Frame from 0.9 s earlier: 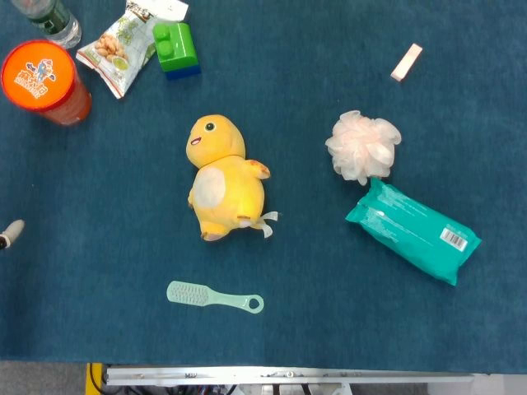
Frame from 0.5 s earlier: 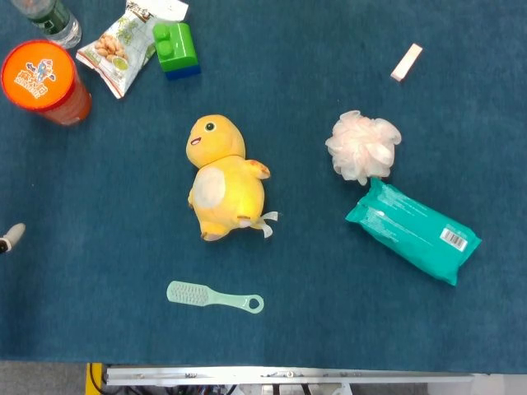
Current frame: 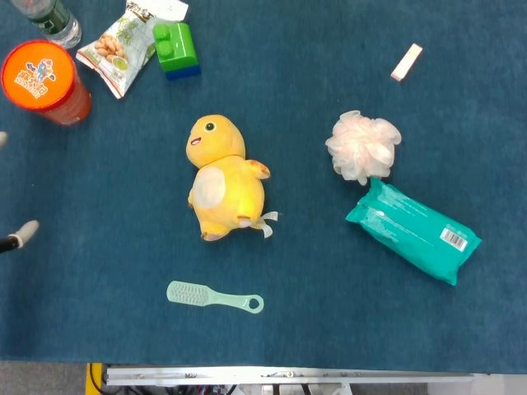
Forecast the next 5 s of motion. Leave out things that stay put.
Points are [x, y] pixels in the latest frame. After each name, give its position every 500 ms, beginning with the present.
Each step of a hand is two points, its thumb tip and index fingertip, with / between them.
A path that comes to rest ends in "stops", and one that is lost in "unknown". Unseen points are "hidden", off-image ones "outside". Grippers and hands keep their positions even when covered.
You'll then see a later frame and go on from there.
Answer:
five-fingered robot hand: [37, 223]/[6, 135] [101, 219]/[97, 130] [176, 223]/[189, 137] [220, 241]/[241, 160] [238, 241]/[259, 161] [244, 250]/[269, 173] [236, 251]/[259, 171] [240, 249]/[263, 170] [220, 252]/[243, 172] [201, 247]/[213, 188] [211, 254]/[209, 213]

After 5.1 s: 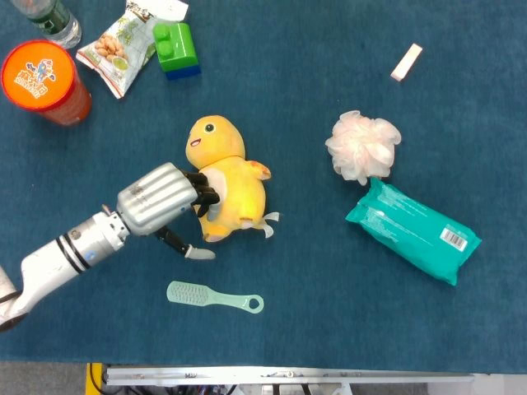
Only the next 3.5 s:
five-fingered robot hand: [214, 256]/[210, 218] [217, 233]/[225, 193] [194, 238]/[191, 206] [216, 251]/[215, 218] [211, 218]/[207, 185] [146, 192]/[151, 160] [44, 198]/[34, 156] [25, 221]/[7, 182]

